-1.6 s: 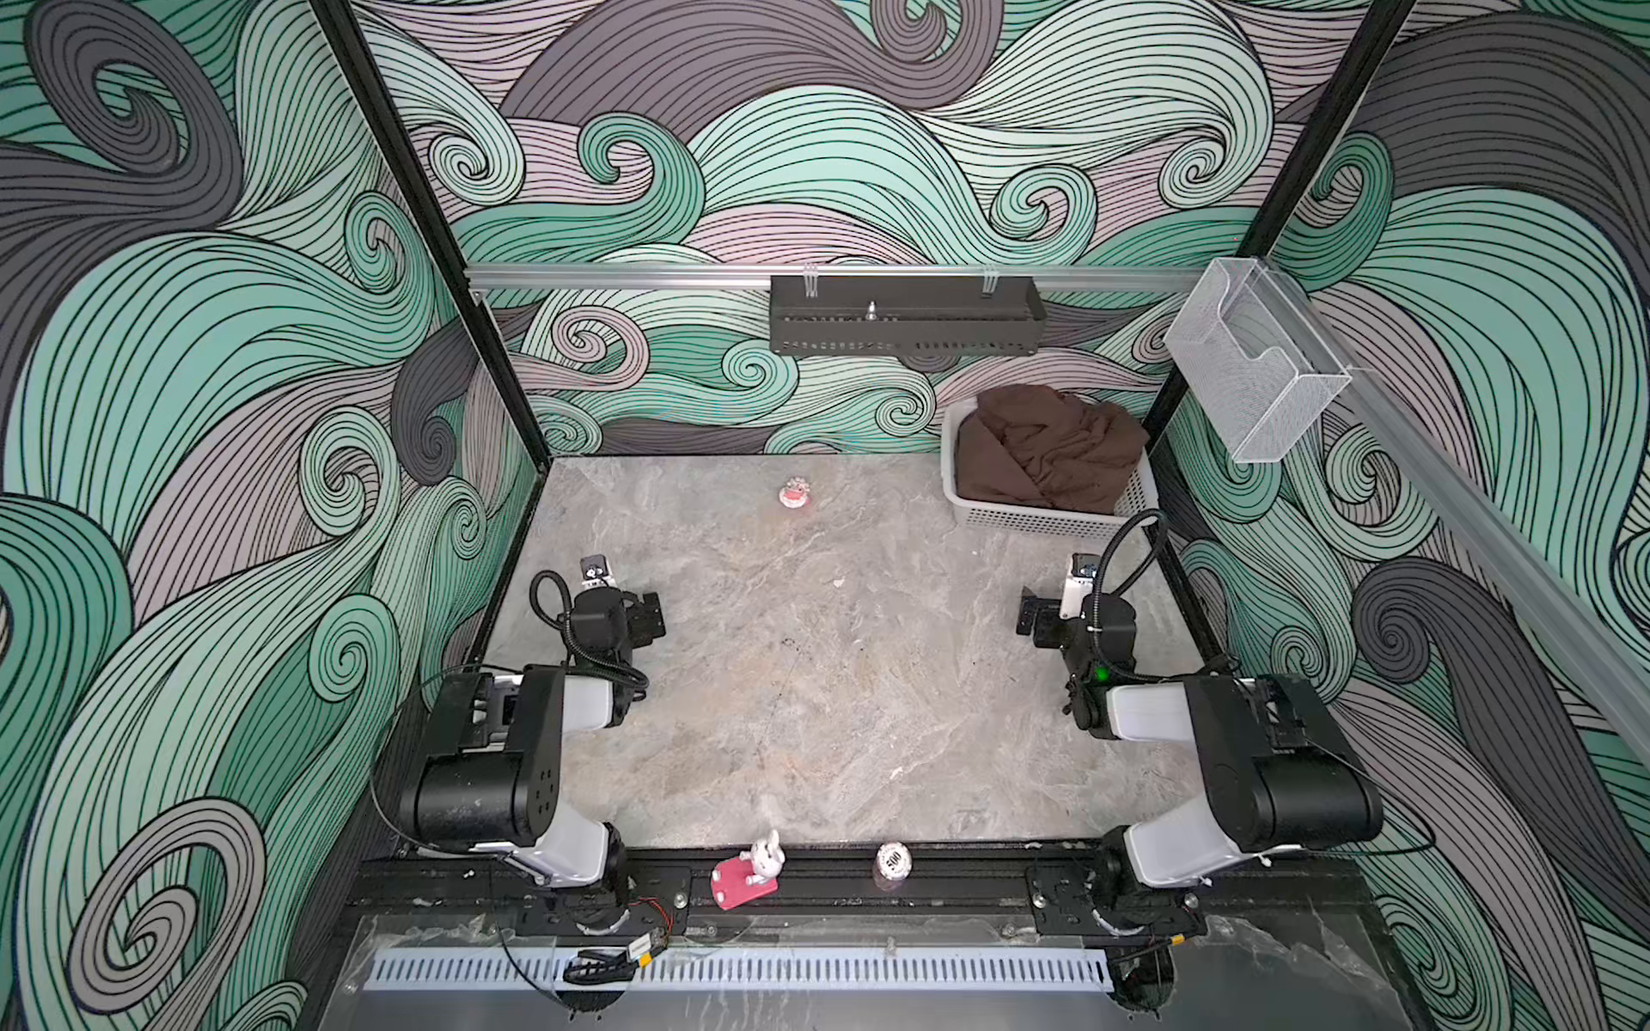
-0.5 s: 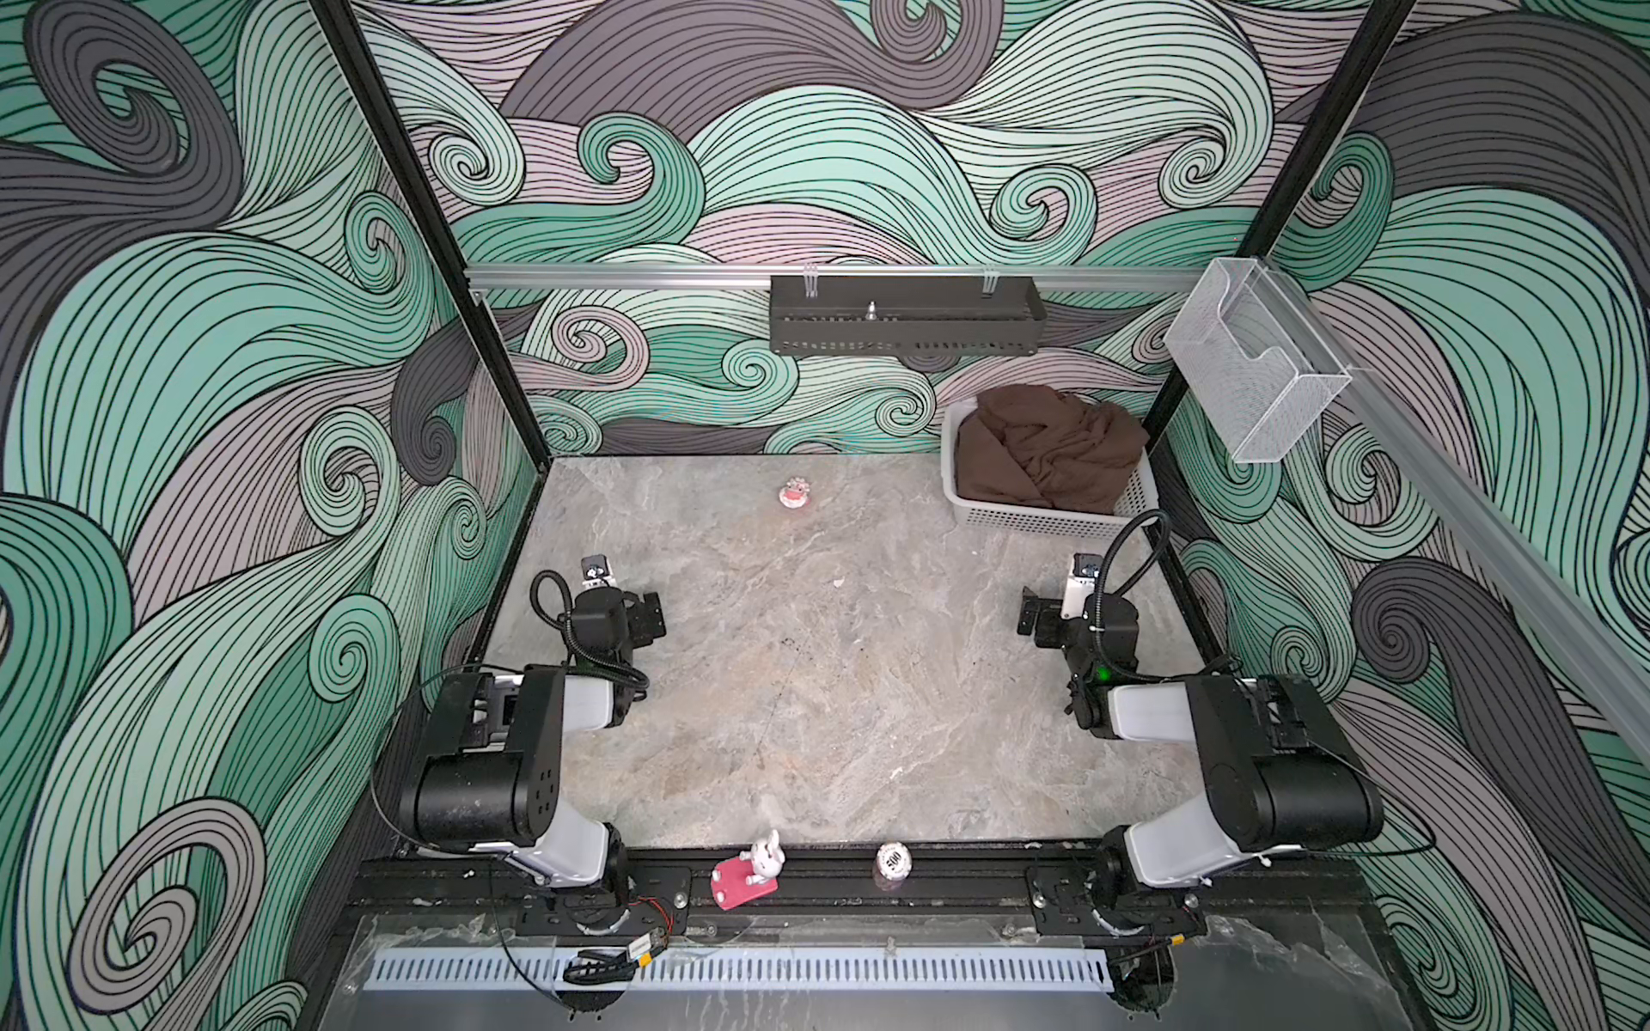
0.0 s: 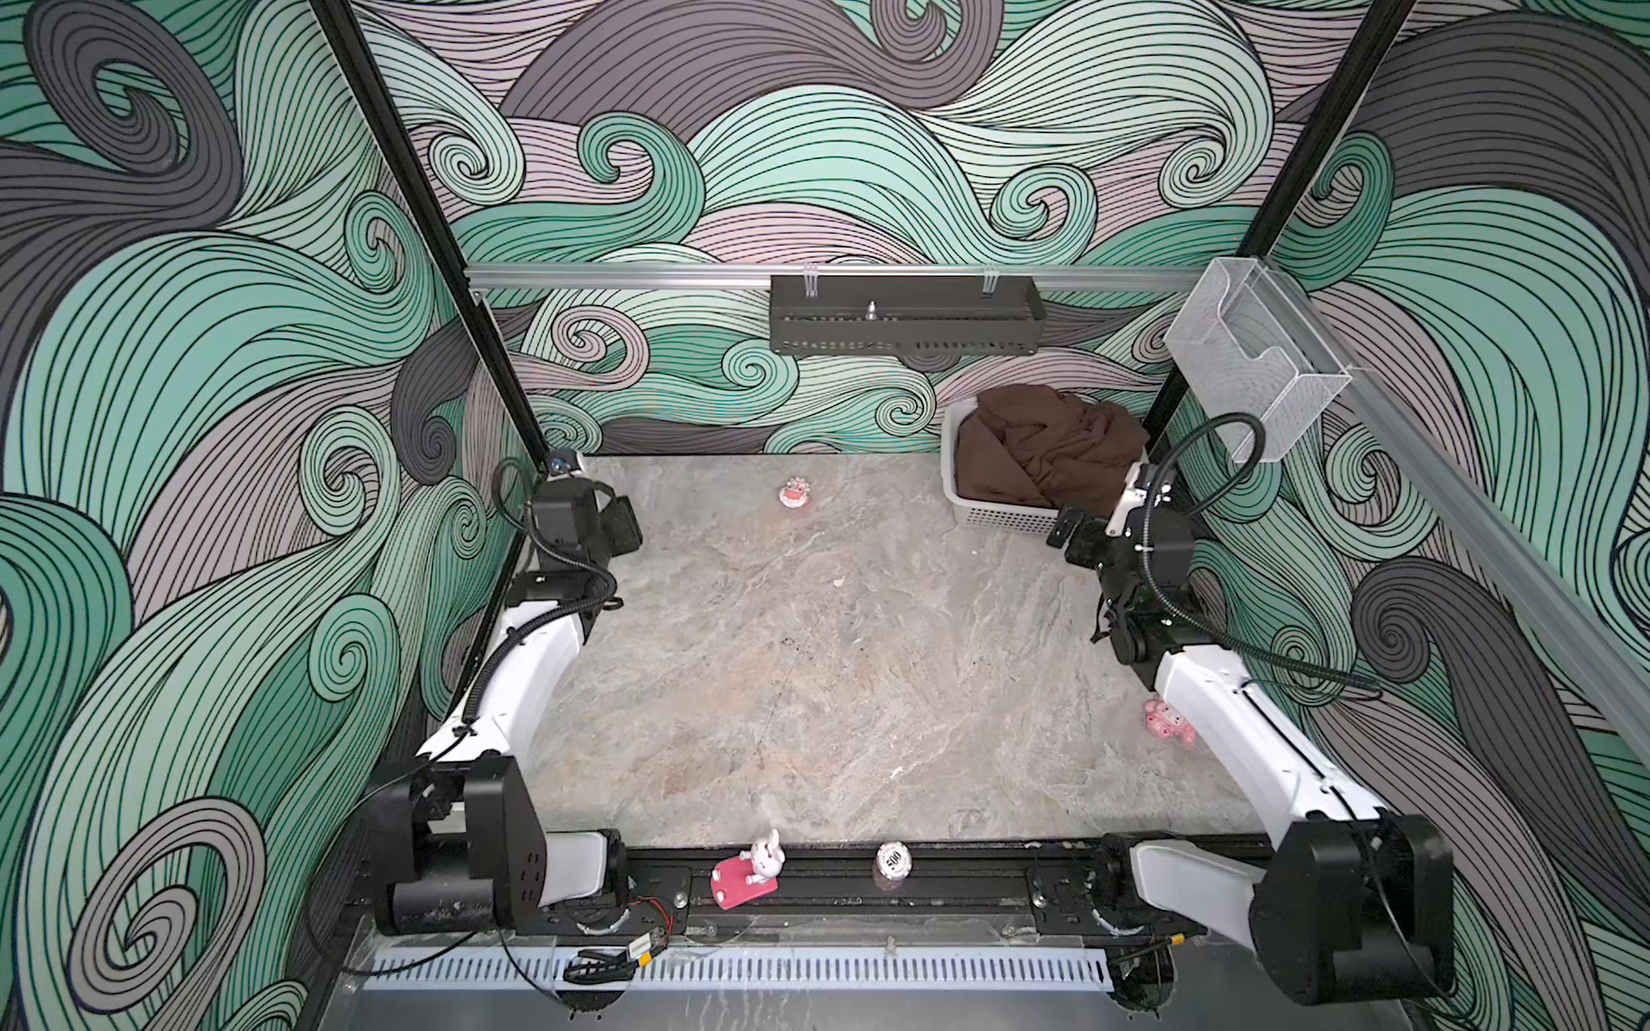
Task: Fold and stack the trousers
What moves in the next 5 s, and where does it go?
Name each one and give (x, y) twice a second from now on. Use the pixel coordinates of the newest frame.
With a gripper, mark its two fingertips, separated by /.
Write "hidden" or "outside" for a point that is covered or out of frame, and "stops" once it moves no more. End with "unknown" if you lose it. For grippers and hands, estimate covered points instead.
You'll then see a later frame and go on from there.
brown trousers: (1047, 448) (1047, 448) (1047, 448) (1046, 448) (1036, 447) (1010, 443) (997, 443) (995, 441) (1034, 403) (1117, 307) (1034, 299)
white plastic basket: (1047, 469) (1047, 469) (1047, 469) (1047, 469) (1040, 466) (1019, 459) stops
robot's left gripper: (582, 517)/(622, 506) (649, 527)/(696, 512) (671, 516)/(734, 496) (707, 517)/(765, 499) (731, 499)/(787, 482) (734, 499)/(790, 483) (735, 492)/(791, 479) (729, 493)/(786, 481) (703, 475)/(766, 459) (679, 500)/(741, 479) (681, 536)/(737, 510)
robot's right gripper: (1065, 501)/(1132, 520) (1066, 448)/(1123, 483) (1039, 439)/(1080, 477) (1076, 435)/(1108, 477) (1048, 424)/(1075, 464) (1006, 421)/(1032, 456) (1014, 438)/(1021, 451) (1031, 420)/(1033, 425) (1114, 326)/(1116, 332) (1199, 215)/(1200, 222) (1132, 152)/(1131, 159)

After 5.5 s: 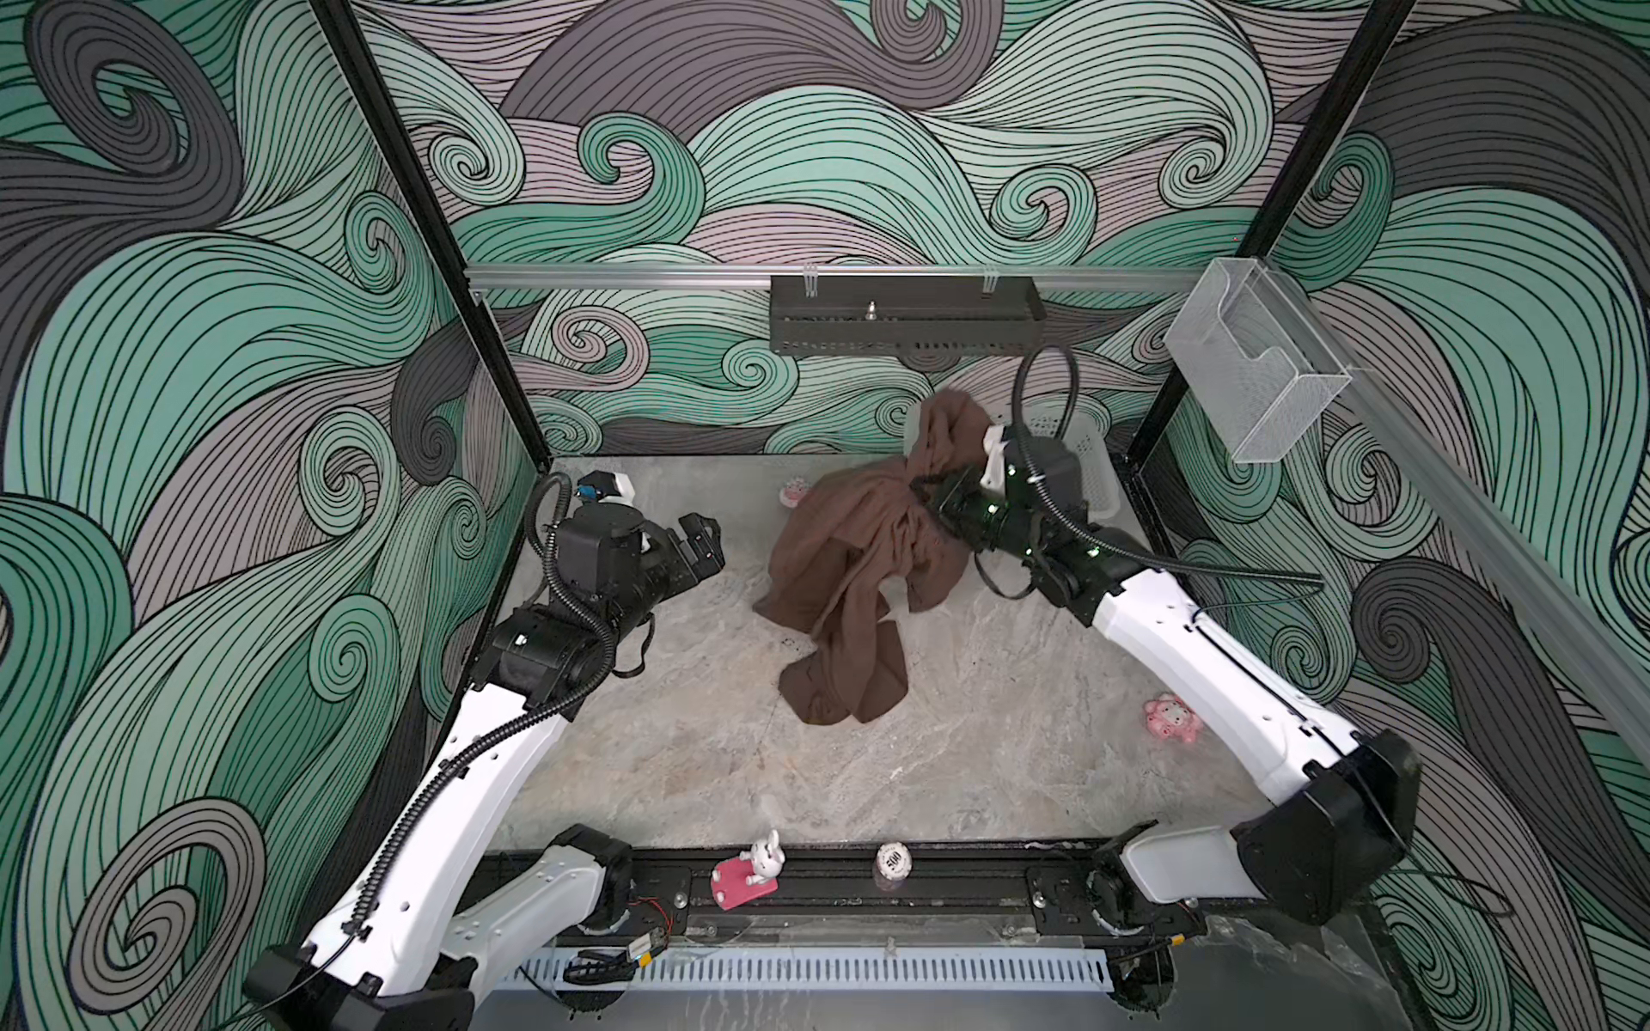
brown trousers: (869, 549) (910, 650) (910, 650) (910, 650) (910, 650) (911, 649) (911, 646) (889, 602) (856, 556) (844, 637) (871, 665)
robot's left gripper: (651, 555)/(710, 527) (648, 610)/(711, 586) (708, 684)/(764, 663) (754, 638)/(807, 612) (789, 613)/(839, 586) (792, 622)/(828, 602) (799, 601)/(804, 597) (739, 541)/(739, 541) (595, 457)/(595, 456) (623, 594)/(623, 594) (645, 619)/(675, 576)
robot's right gripper: (917, 479)/(920, 483) (988, 569)/(1041, 605) (1027, 665)/(1067, 709) (1046, 663)/(1064, 717) (1064, 624)/(1068, 678) (1053, 637)/(1045, 685) (1047, 646)/(1035, 676) (1045, 585)/(1044, 588) (1080, 451)/(1080, 455) (1082, 616)/(1085, 627) (1087, 617)/(1099, 665)

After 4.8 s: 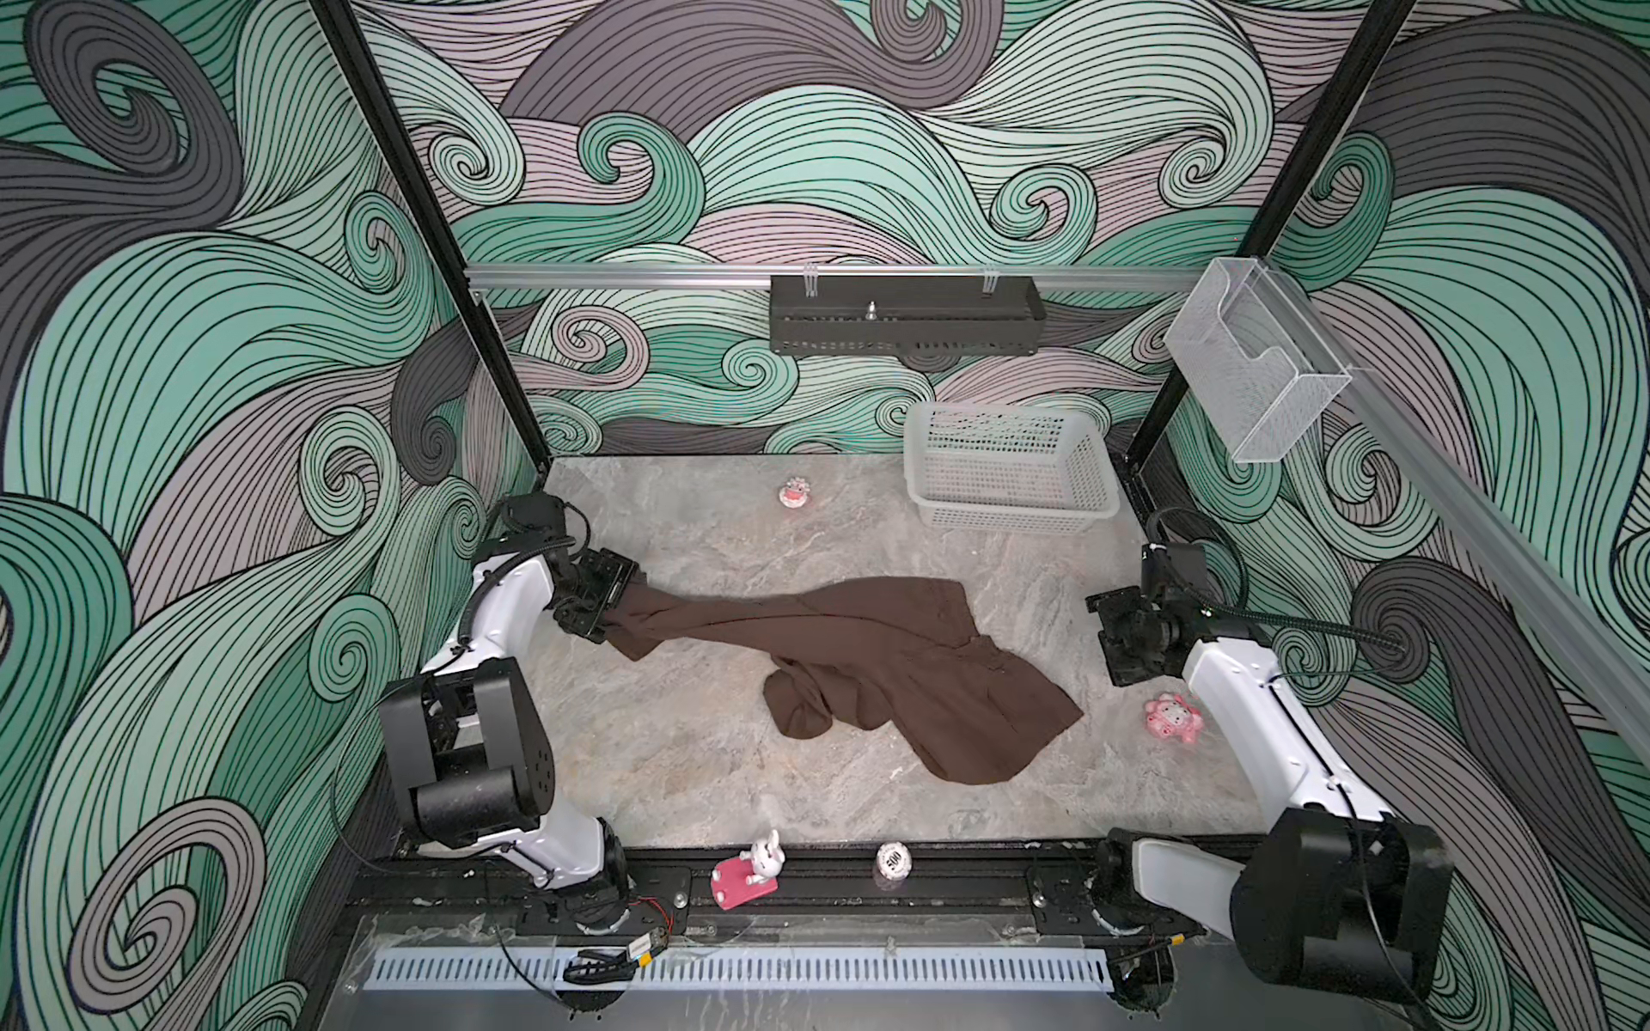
brown trousers: (876, 665) (861, 665) (856, 665) (851, 665) (846, 659) (841, 650) (843, 641) (825, 635) (812, 618) (831, 623) (827, 670)
robot's left gripper: (620, 622)/(641, 580) (685, 650)/(723, 610) (722, 706)/(767, 675) (748, 724)/(788, 697) (770, 719)/(783, 710) (753, 644)/(753, 644) (579, 600)/(580, 600) (472, 630)/(472, 630) (451, 547)/(451, 547) (444, 644)/(445, 644) (453, 737)/(453, 737)
robot's right gripper: (1095, 611)/(1110, 659) (1060, 654)/(1076, 703) (1057, 720)/(1080, 769) (1042, 705)/(1053, 728) (1046, 691)/(1047, 693) (1058, 662)/(1058, 664) (1096, 610)/(1097, 611) (1138, 601)/(1138, 603) (1137, 568)/(1137, 570) (1153, 634)/(1152, 636) (1157, 715)/(1157, 717)

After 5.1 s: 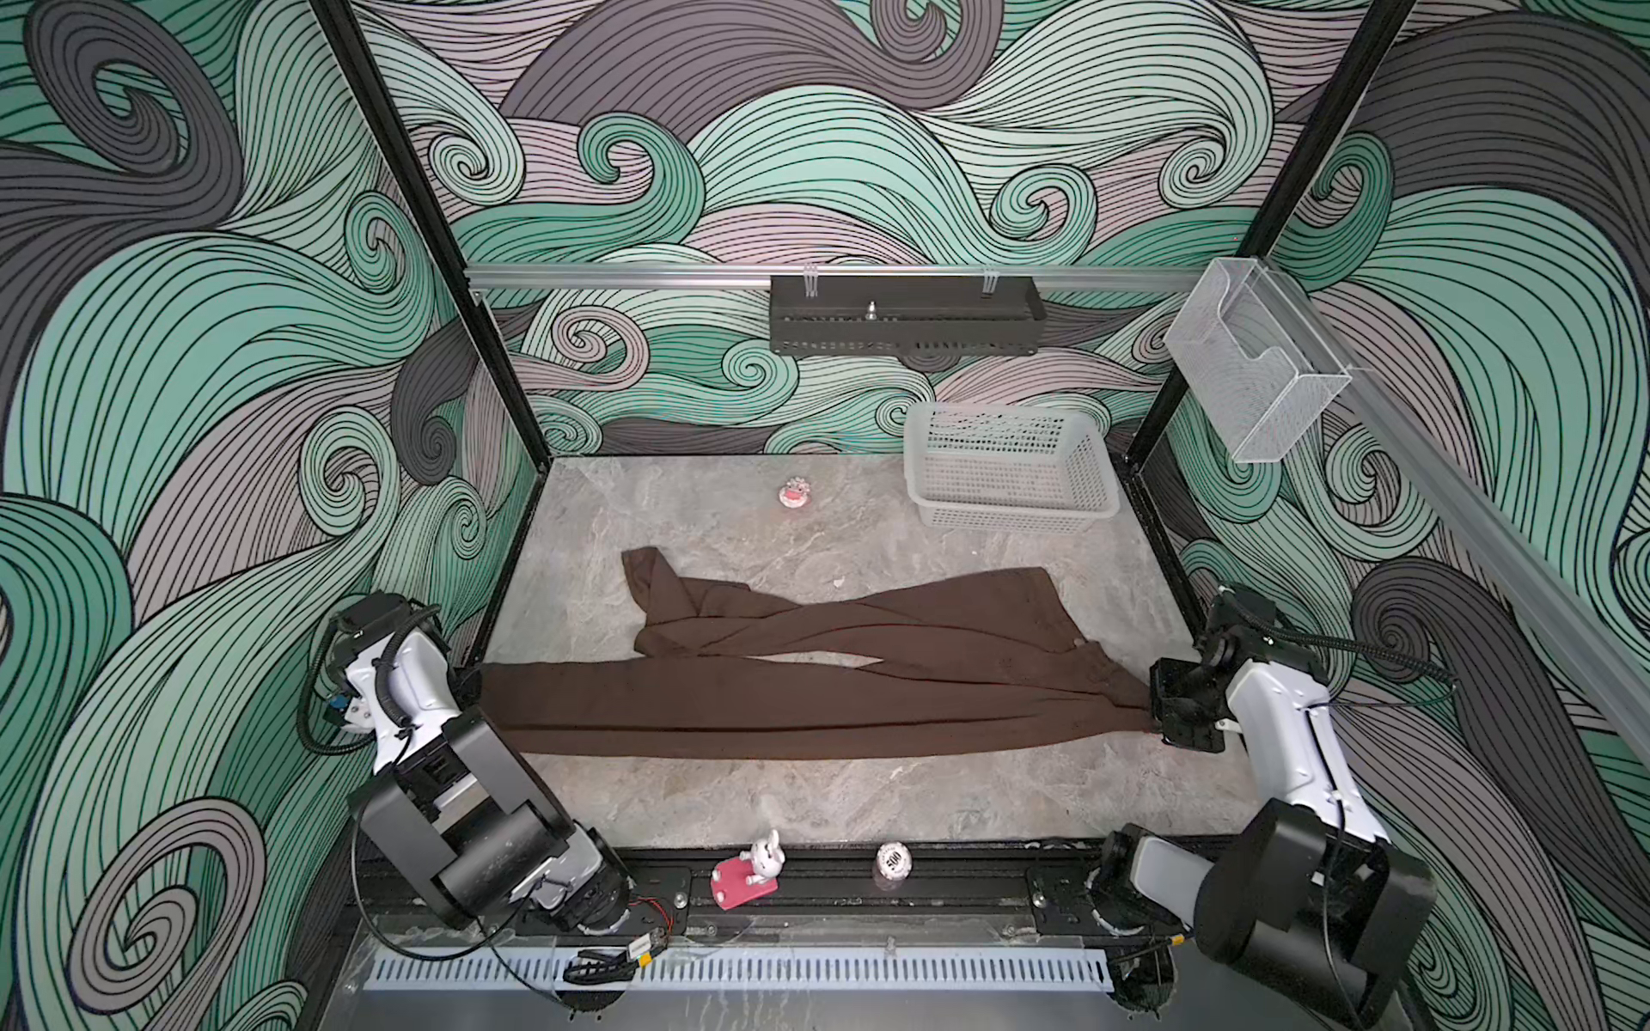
brown trousers: (825, 675) (807, 704) (807, 704) (807, 704) (807, 704) (807, 704) (807, 702) (807, 697) stops
robot's left gripper: (452, 739)/(452, 739) (429, 760)/(442, 716) (460, 681)/(476, 634) (554, 620)/(575, 580) (609, 618)/(634, 583) (630, 642)/(659, 609) (661, 641)/(665, 636) (699, 529)/(699, 529) (769, 498)/(782, 488) (668, 530)/(699, 500) (660, 600)/(685, 567)
robot's right gripper: (1157, 718)/(1157, 720) (1157, 709)/(1160, 745) (1154, 605)/(1162, 659) (1020, 589)/(1041, 623) (981, 577)/(1011, 606) (966, 565)/(995, 591) (964, 562)/(993, 588) (976, 580)/(1005, 605) stops

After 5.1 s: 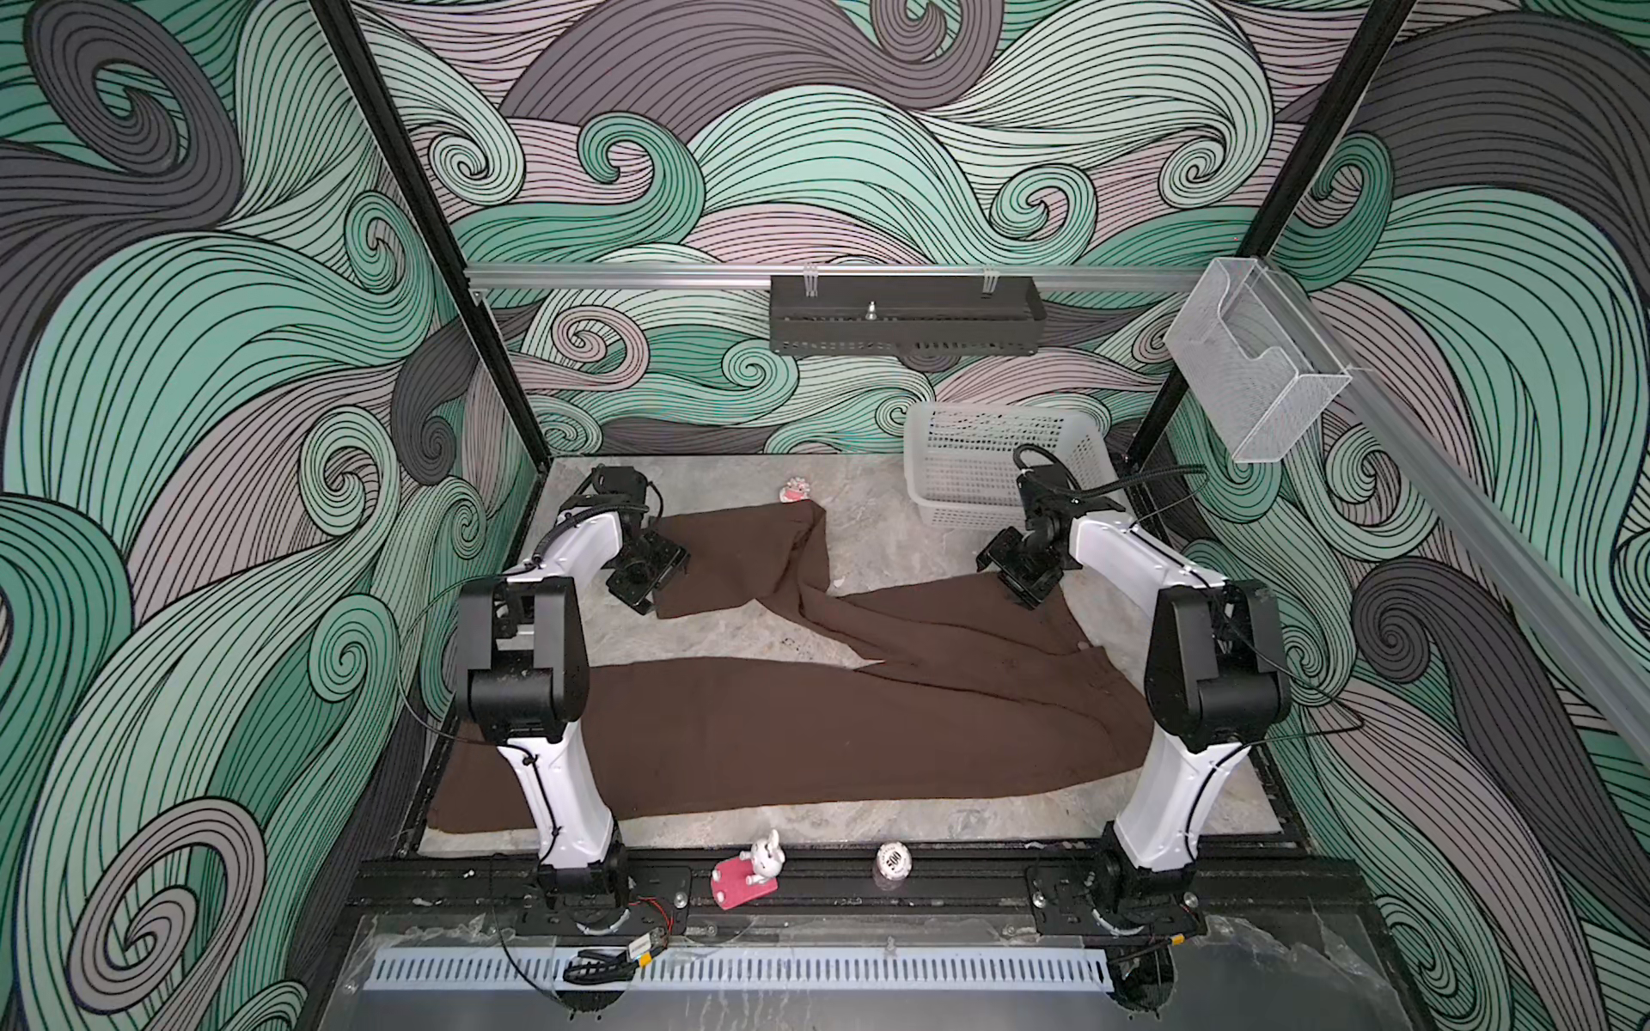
robot's left gripper: (655, 602)/(679, 570) (656, 617)/(675, 595) (661, 599)/(661, 598) (547, 594)/(547, 594) (505, 629)/(505, 628) (498, 642)/(498, 641) stops
robot's right gripper: (981, 569)/(1010, 596) (982, 567)/(1011, 594) (984, 574)/(1013, 602) (991, 605)/(1019, 633) (1010, 607)/(1036, 637) (1036, 606)/(1059, 638) (1068, 559)/(1082, 592) (1065, 581)/(1073, 609) (1064, 571)/(1068, 602) (1069, 582)/(1069, 584) (1098, 582)/(1098, 583)

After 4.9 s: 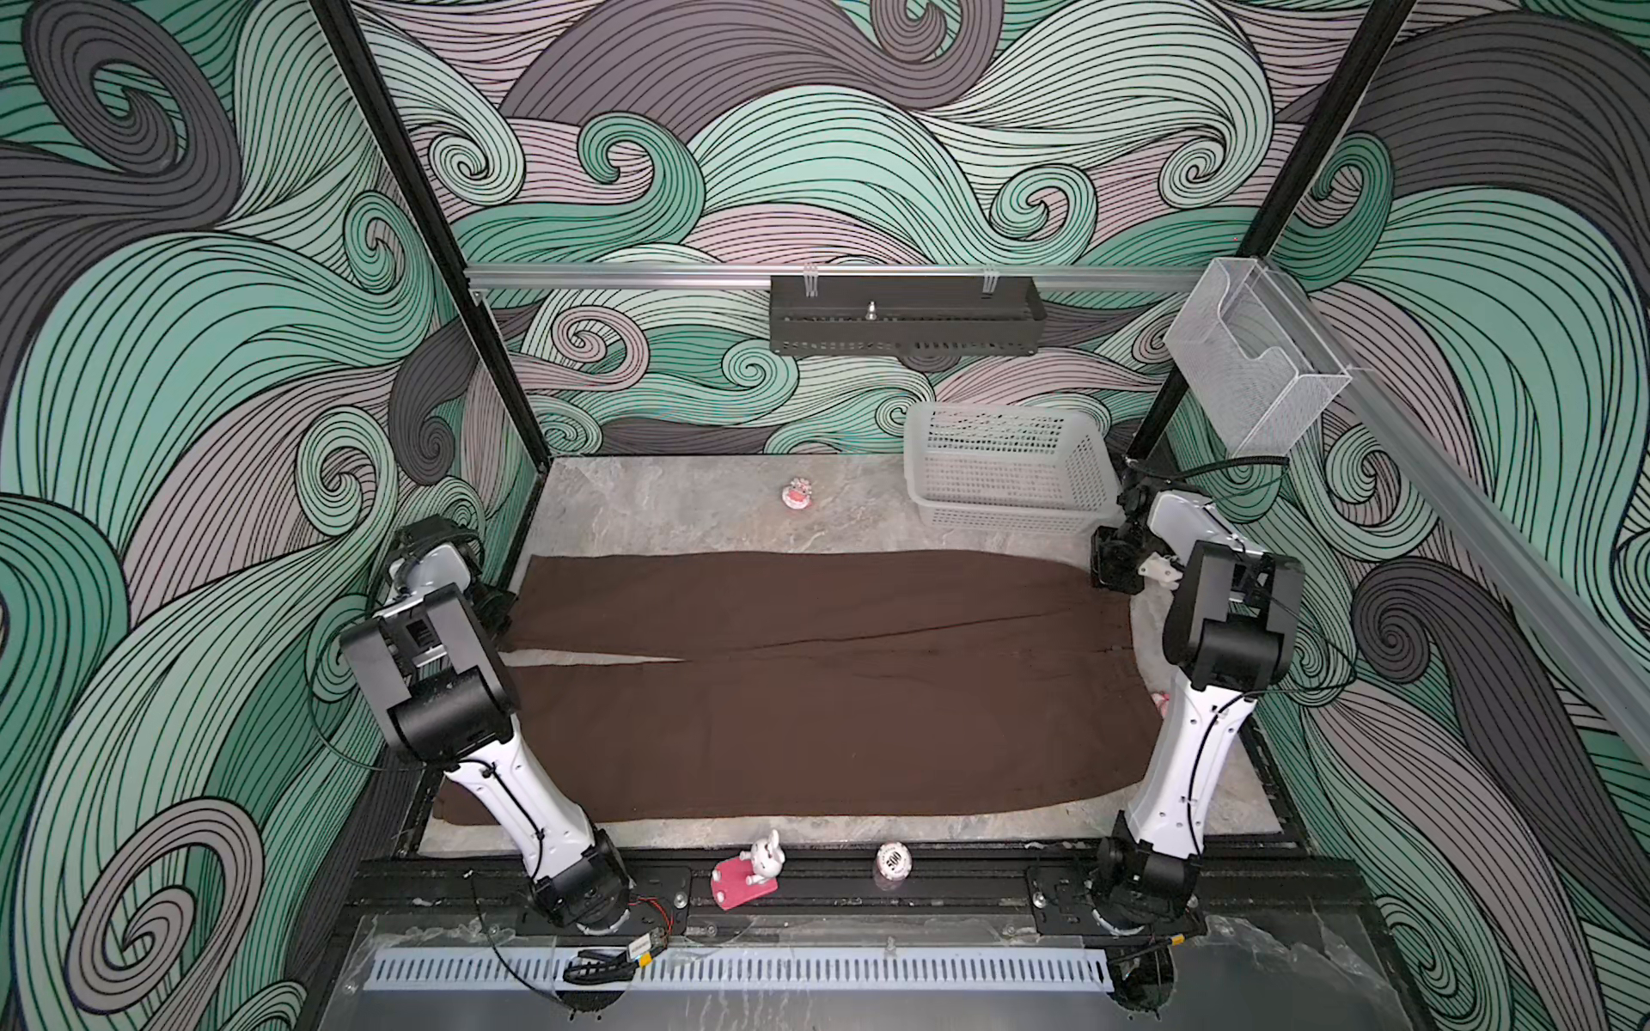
robot's left gripper: (491, 645)/(491, 645) (494, 643)/(505, 626) (484, 627)/(508, 591) (568, 609)/(594, 575) (596, 650)/(625, 614) (597, 696)/(624, 658) (604, 737)/(632, 698) (590, 754)/(616, 715) (571, 765)/(589, 726) (549, 761)/(567, 727) (537, 757)/(559, 720)
robot's right gripper: (1099, 582)/(1099, 584) (1092, 544)/(1092, 561) (1104, 533)/(1106, 568) (1051, 590)/(1066, 626) (1052, 652)/(1072, 690) (1056, 652)/(1074, 692) (1085, 664)/(1102, 702) (1110, 685)/(1118, 710) (1094, 711)/(1101, 735) (1090, 733)/(1096, 758) (1096, 734)/(1106, 767)

